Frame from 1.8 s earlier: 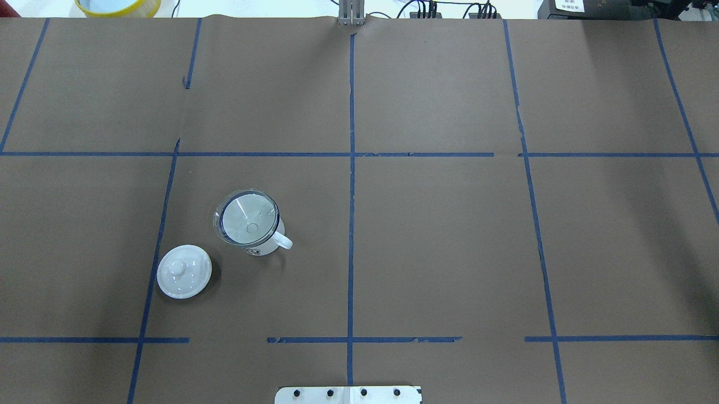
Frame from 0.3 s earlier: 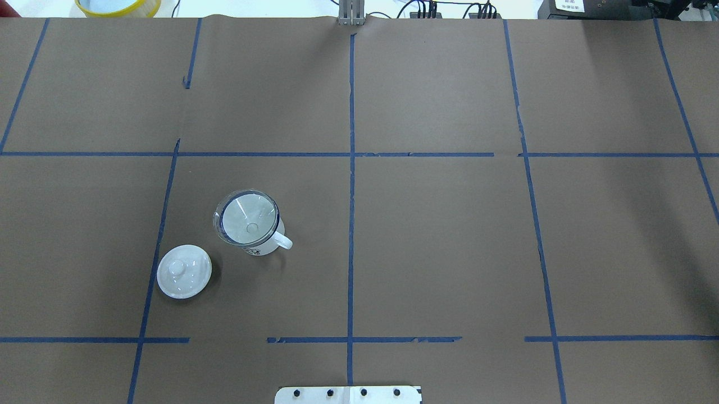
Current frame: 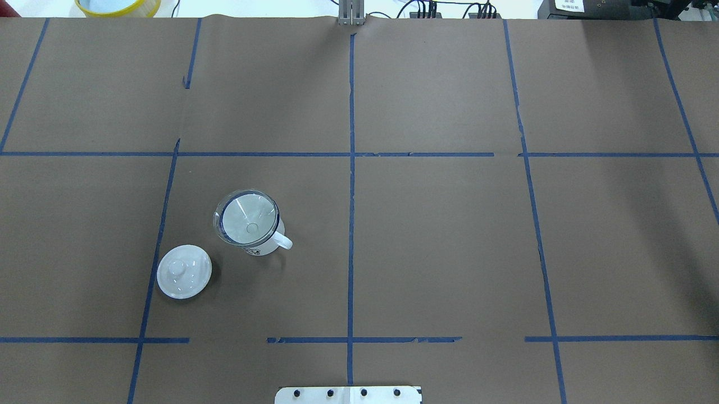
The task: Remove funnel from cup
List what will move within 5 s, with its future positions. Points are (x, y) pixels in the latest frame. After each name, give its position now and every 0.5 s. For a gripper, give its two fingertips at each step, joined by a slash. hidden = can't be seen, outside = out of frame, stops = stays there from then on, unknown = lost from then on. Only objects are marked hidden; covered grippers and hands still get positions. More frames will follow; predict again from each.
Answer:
clear glass funnel: (247, 219) (247, 219) (247, 219) (247, 219) (247, 219) (247, 219) (246, 219) (241, 219) (235, 209) (237, 147) (242, 94)
robot's left gripper: outside (43, 102)/(90, 100) (159, 138)/(209, 130) (229, 183)/(276, 173) (253, 203)/(296, 194) (266, 205)/(289, 201) (267, 206)/(285, 203) (270, 207)/(272, 207) (265, 202)/(267, 201) (259, 121)/(261, 119) (253, 59)/(254, 57)

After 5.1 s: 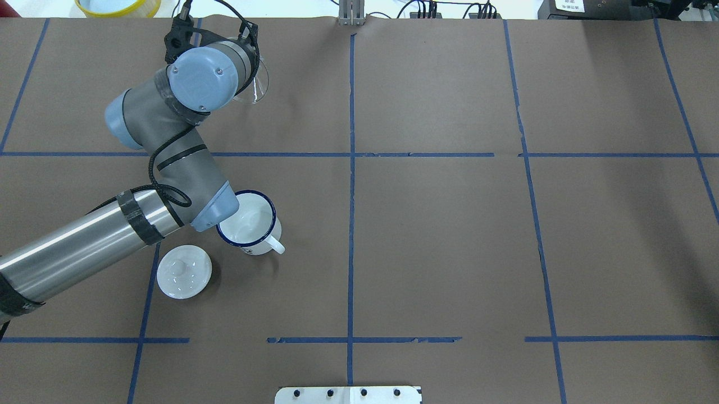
robot's left gripper: (251, 52)/(251, 51) (252, 52)/(253, 50) (250, 65)/(254, 50) (231, 79)/(252, 45) (179, 125)/(217, 104) (114, 193)/(161, 185) (143, 244)/(188, 243) (151, 255)/(195, 254) (155, 262)/(199, 261) (161, 264)/(201, 263) (168, 265)/(199, 265)

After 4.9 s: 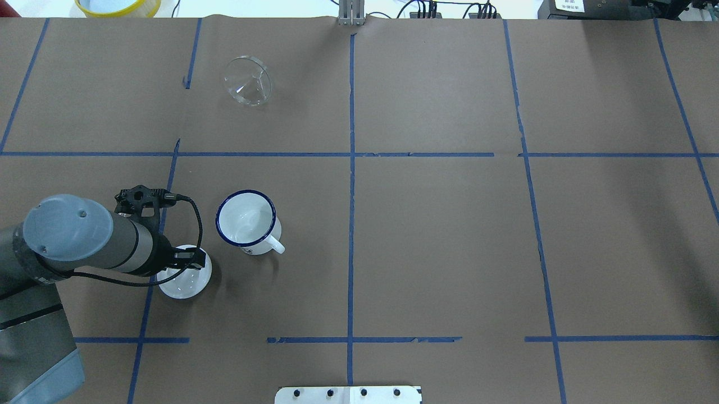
white lid with knob: (184, 272) (187, 273) (188, 273) (191, 257) (206, 235) (223, 221) (237, 209) (240, 210) (242, 212) stops
robot's left gripper: (166, 265)/(200, 264) (169, 266)/(197, 265) (175, 269)/(191, 269) (161, 266)/(180, 265) (194, 227)/(214, 225) (217, 204)/(236, 201) (226, 200)/(245, 197) (229, 202)/(247, 200) (229, 204)/(247, 202) (229, 208)/(247, 206) (231, 212)/(249, 210)

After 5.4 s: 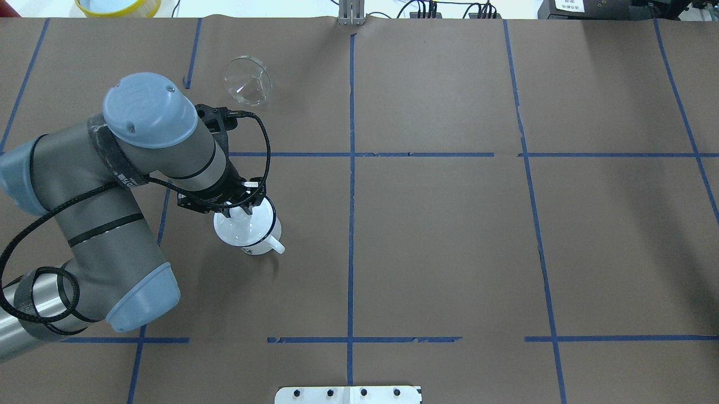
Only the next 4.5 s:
robot's left gripper: (231, 212)/(249, 210) (230, 213)/(249, 210) (213, 212)/(260, 206) (157, 174)/(205, 181) outside outside outside outside outside outside

